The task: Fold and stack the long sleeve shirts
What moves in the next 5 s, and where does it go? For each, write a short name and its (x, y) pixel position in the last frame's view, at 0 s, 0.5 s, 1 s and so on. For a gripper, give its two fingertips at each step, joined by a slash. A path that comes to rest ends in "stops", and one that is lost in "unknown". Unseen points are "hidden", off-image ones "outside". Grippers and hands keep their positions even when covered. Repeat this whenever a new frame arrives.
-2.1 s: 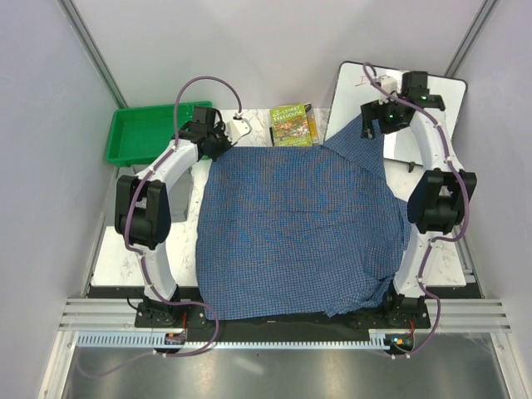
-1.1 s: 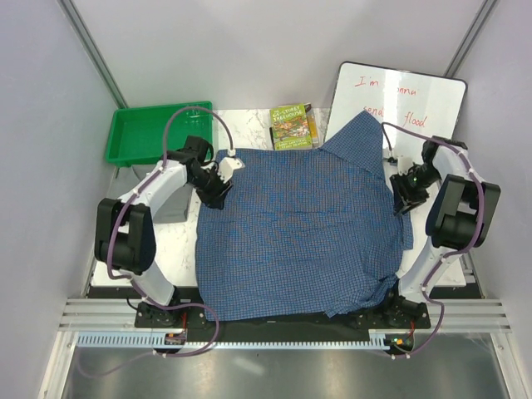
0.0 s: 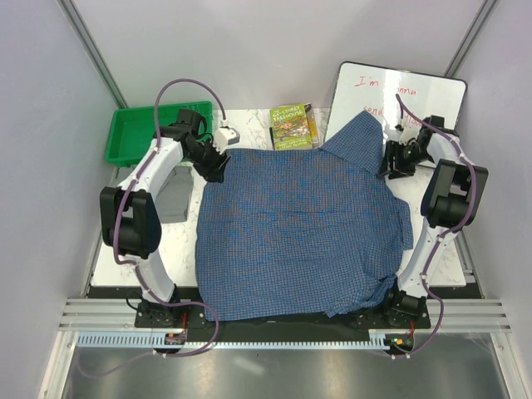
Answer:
robot's left gripper: (217, 173)/(223, 181) (217, 176)/(224, 184) (216, 178)/(222, 186) (215, 179)/(222, 187) (215, 180)/(222, 187) (215, 180)/(222, 187) (215, 180)/(222, 187) (214, 180)/(221, 187) (215, 177)/(222, 184) (215, 175)/(221, 183) (216, 160)/(223, 168)
robot's right gripper: (377, 176)/(388, 178) (379, 170)/(379, 170) (366, 158)/(366, 158) (319, 179)/(326, 173) (341, 170)/(354, 169) (337, 177)/(350, 178) (340, 178)/(349, 180) (356, 163)/(356, 163) (442, 102)/(442, 102) (396, 87)/(396, 87) (348, 38)/(348, 38)

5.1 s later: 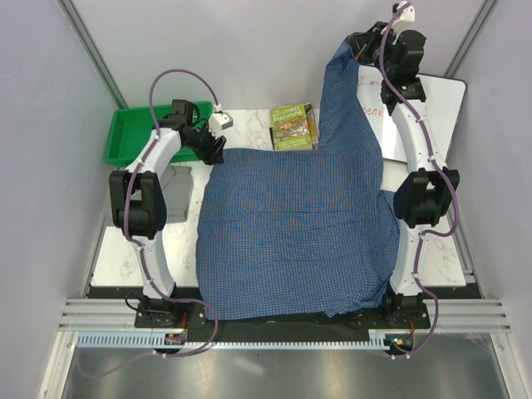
robot's left gripper: (217, 154)/(223, 162) (222, 147)/(227, 155) (223, 152)/(228, 159) (220, 161)/(226, 168) (216, 166)/(223, 172) (213, 175)/(214, 176) (209, 182)/(213, 185) (213, 167)/(222, 175) (212, 166)/(224, 175) (211, 164)/(224, 174) (214, 157)/(226, 166)
robot's right gripper: (347, 38)/(347, 38) (304, 40)/(304, 40) (320, 88)/(341, 83) (385, 165)/(395, 162) (385, 195)/(393, 192) (396, 201)/(396, 201) (398, 195)/(409, 191) (378, 135)/(385, 133) (356, 122)/(366, 119) (354, 123)/(363, 120) (355, 122)/(355, 122)

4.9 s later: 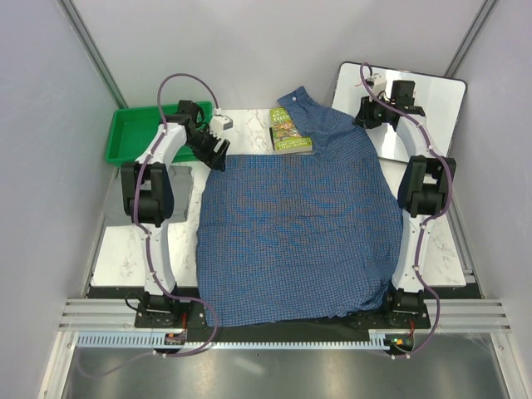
blue checked long sleeve shirt: (302, 227) (302, 227) (302, 227) (302, 227) (302, 226) (303, 225) (305, 228) (305, 238) (303, 249) stops
robot's left gripper: (213, 160)/(225, 170) (216, 151)/(226, 161) (220, 155)/(226, 165) (224, 150)/(227, 159) (226, 159)/(227, 162) (226, 156)/(226, 156) (222, 159)/(222, 159) (217, 187)/(217, 187) (220, 218)/(220, 218) (220, 225)/(220, 227) (219, 224)/(220, 235)
robot's right gripper: (354, 123)/(357, 122) (354, 122)/(354, 122) (354, 117)/(354, 117) (354, 117)/(354, 117) (354, 117)/(354, 117) (359, 111)/(359, 111) (374, 116)/(374, 116) (385, 146)/(385, 146) (390, 183)/(390, 183) (394, 198)/(394, 198) (390, 221)/(390, 221)

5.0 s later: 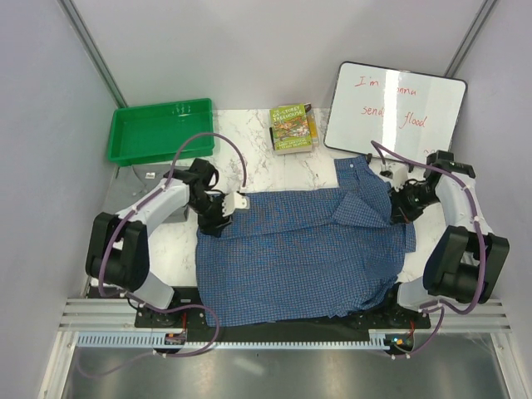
robot's left gripper: (220, 225)/(220, 236) (222, 229)/(222, 239) (218, 239)/(218, 239) (219, 224)/(218, 238) (223, 199)/(226, 213) (222, 200)/(227, 213) (222, 196)/(227, 210) (234, 132)/(247, 154) (285, 183)/(283, 215) (295, 186)/(296, 217) (286, 191)/(291, 220)
robot's right gripper: (390, 222)/(390, 222) (386, 228)/(386, 228) (386, 230)/(386, 230) (383, 208)/(394, 200) (372, 174)/(384, 171) (367, 169)/(377, 166) (366, 174)/(367, 174) (352, 153)/(352, 153) (334, 193)/(334, 193) (333, 198)/(333, 198) (332, 199)/(332, 199)

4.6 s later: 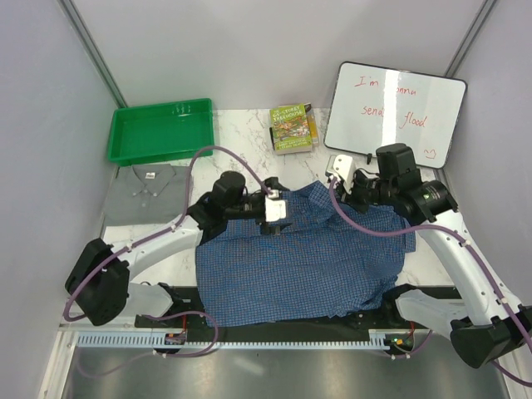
robot's left gripper: (290, 192)/(291, 222) (290, 188)/(296, 217) (301, 181)/(307, 209) (309, 210)/(309, 210) (313, 265)/(313, 265) (306, 274)/(306, 274) (304, 297)/(304, 297) (304, 238)/(304, 238) (258, 233)/(258, 233) (249, 222)/(249, 222) (228, 216)/(234, 223)
robot's right gripper: (333, 198)/(333, 198) (331, 200)/(331, 200) (330, 202)/(330, 202) (333, 214)/(337, 193) (355, 219)/(374, 191) (362, 214)/(381, 186) (357, 190)/(373, 180) (370, 207)/(383, 203) (372, 205)/(384, 200) (374, 204)/(385, 200) (370, 205)/(376, 201)

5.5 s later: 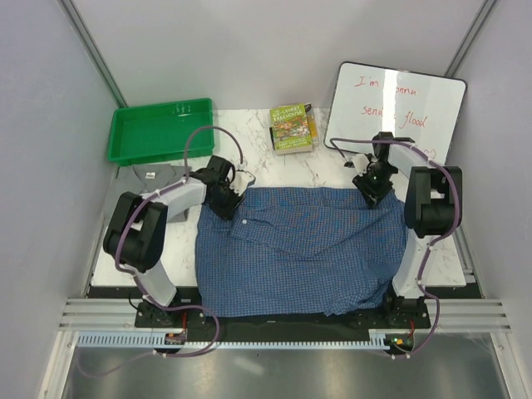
blue checked long sleeve shirt: (300, 250) (297, 219) (297, 219) (297, 219) (297, 219) (297, 219) (297, 221) (295, 218) (292, 214) stops
robot's left gripper: (226, 213)/(231, 218) (225, 185)/(231, 189) (274, 238)/(274, 250) (313, 287)/(308, 299) (329, 281)/(324, 291) (328, 287)/(328, 287) (330, 279)/(330, 279) (311, 220)/(311, 220) (272, 162)/(272, 162) (263, 170)/(263, 170) (264, 169)/(264, 169)
robot's right gripper: (370, 209)/(375, 204) (363, 176)/(372, 169) (374, 219)/(382, 211) (364, 226)/(370, 221) (362, 224)/(368, 220) (361, 221)/(368, 217) (362, 218)/(369, 213) (362, 205)/(373, 197) (368, 195)/(375, 188) (354, 215)/(363, 205) (343, 232)/(350, 225)

